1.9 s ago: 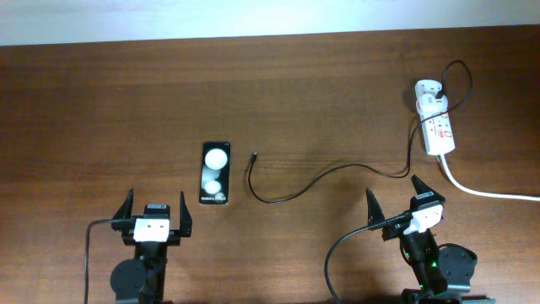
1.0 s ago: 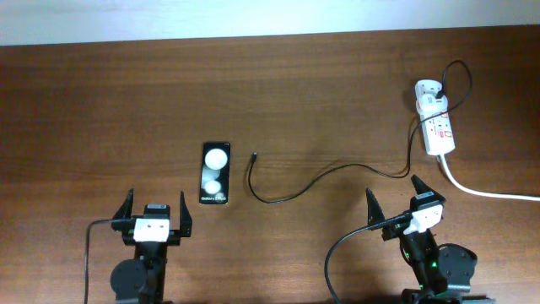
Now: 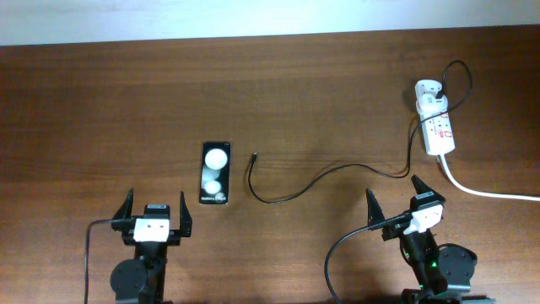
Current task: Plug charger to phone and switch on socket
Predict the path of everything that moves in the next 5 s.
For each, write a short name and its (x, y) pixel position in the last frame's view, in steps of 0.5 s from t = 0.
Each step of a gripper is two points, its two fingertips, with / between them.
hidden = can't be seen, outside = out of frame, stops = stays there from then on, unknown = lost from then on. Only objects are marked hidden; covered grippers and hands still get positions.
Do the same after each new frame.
robot's left gripper: (134, 192)/(180, 193) (135, 191)/(182, 193) (141, 175)/(189, 183) (167, 116)/(206, 132) (198, 140)/(229, 149) (190, 156)/(226, 158) (199, 171)/(234, 173) (197, 173)/(233, 173) (201, 173)/(232, 174) stops

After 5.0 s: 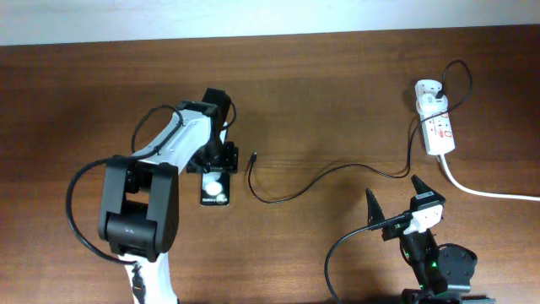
black Galaxy phone: (215, 175) (217, 164) (235, 149) (256, 148) (273, 149) (286, 143) (284, 136) (268, 128) (251, 119) (235, 111) (235, 111)
robot's left gripper: (203, 174)/(230, 174) (204, 166)/(231, 165) (224, 148)/(250, 145) (245, 152)/(268, 139) (264, 153)/(283, 135) (279, 150)/(293, 126) (279, 146)/(290, 118) (245, 131)/(249, 100) (232, 124)/(233, 92) stops

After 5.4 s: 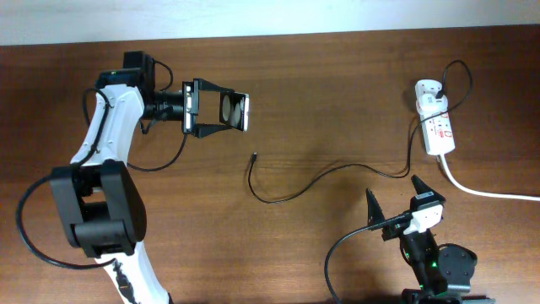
black Galaxy phone: (235, 111) (235, 111) (235, 111) (243, 114) (254, 120) (250, 127) (241, 135) (249, 141) (258, 144) (263, 145) (266, 147)
robot's left gripper: (232, 124)/(233, 92) (232, 124)/(233, 92) (232, 124)/(233, 92) (237, 126)/(239, 94) (252, 134)/(257, 103) (250, 138)/(257, 108) (228, 148)/(238, 121) (242, 154)/(252, 128) (252, 156)/(262, 129) (261, 160)/(272, 134) (261, 160)/(272, 134)
robot's right gripper: (369, 189)/(411, 177) (372, 188)/(415, 177) (364, 194)/(404, 178) (366, 168)/(405, 155) (366, 153)/(403, 141) (355, 129)/(387, 128) (301, 129)/(325, 131) (290, 138)/(305, 147) (269, 140)/(286, 150) (269, 145)/(282, 150) (274, 147)/(278, 149)

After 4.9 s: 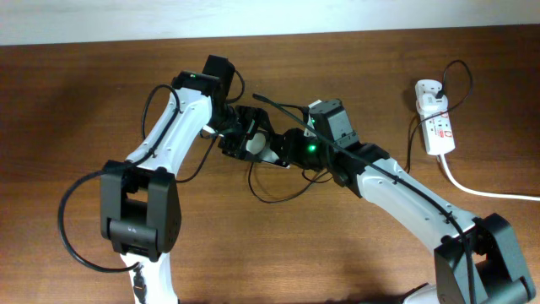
black Galaxy phone: (266, 147) (290, 142) (323, 136) (374, 141) (346, 100) (336, 84) (334, 81) (332, 79) (330, 78) (317, 83) (258, 93)
robot's left gripper: (261, 160)/(272, 134) (267, 144)/(268, 144) (278, 125)/(283, 121) (290, 101)/(294, 95) (301, 100)/(307, 94) (317, 84)/(321, 78) (322, 85)/(326, 80) (329, 73)/(334, 67) (335, 67)/(335, 66) (340, 69)/(340, 69) (256, 90)/(257, 89)
robot's right gripper: (272, 146)/(280, 149) (274, 149)/(274, 149) (323, 136)/(324, 136) (387, 144)/(387, 145) (349, 97)/(349, 97) (343, 94)/(342, 94) (335, 95)/(335, 95) (334, 93)/(334, 93) (334, 92)/(334, 93) (319, 90)/(313, 115) (292, 147)/(311, 169)

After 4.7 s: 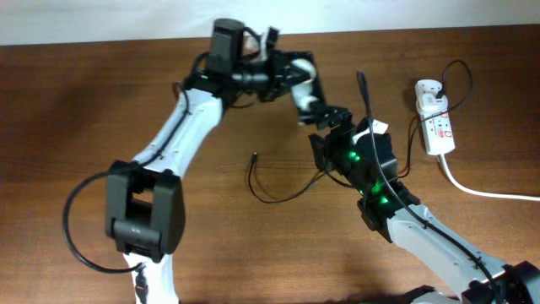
black Galaxy phone: (305, 88) (216, 98) (192, 90) (172, 89) (165, 89) (195, 91) (224, 94) (246, 89) (254, 75) (256, 70) (256, 70)
black charger cable: (364, 160) (364, 160) (364, 160) (364, 160) (364, 160) (370, 150) (381, 149) (378, 151) (363, 150) (363, 146) (364, 145)
robot's left gripper: (309, 76)/(310, 76) (220, 88)/(220, 87) (195, 78)/(195, 78) (177, 77)/(177, 76) (168, 77)/(168, 76) (197, 79)/(197, 78) (230, 84)/(230, 84) (261, 85)/(261, 85) (259, 58)/(259, 58) stops
robot's right gripper: (312, 106)/(312, 136) (289, 170)/(305, 177) (270, 135)/(290, 140) (247, 161)/(263, 164) (249, 166)/(250, 166) (264, 151)/(265, 151) (311, 126)/(311, 126) (296, 160)/(296, 160) (255, 145)/(255, 145) (255, 140)/(255, 140) (256, 136)/(256, 136)

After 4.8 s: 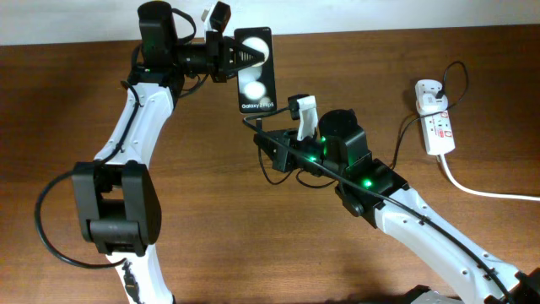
black Galaxy phone: (256, 70) (256, 70) (256, 70) (259, 71) (259, 71) (260, 72) (261, 74) (263, 92) (259, 110) (253, 127) (247, 144)
black charger cable: (364, 145) (364, 145) (364, 144) (364, 144) (364, 144) (365, 144) (364, 145) (365, 149) (364, 153) (362, 157) (360, 161)
robot's left gripper: (263, 58)/(263, 58) (263, 58)/(263, 58) (263, 58)/(263, 58) (267, 59)/(267, 59) (267, 60)/(267, 60) (267, 60)/(267, 59) (269, 62)/(269, 62) (271, 82)/(271, 82) (263, 128)/(263, 128) (253, 138)/(254, 137) (244, 142)/(257, 137)
robot's right gripper: (257, 138)/(257, 138) (256, 136)/(256, 136) (257, 136)/(257, 136) (259, 135)/(259, 135) (260, 134)/(261, 134) (262, 133)/(262, 133) (262, 146)/(269, 145) (259, 154)/(277, 152) (262, 158)/(281, 156) stops

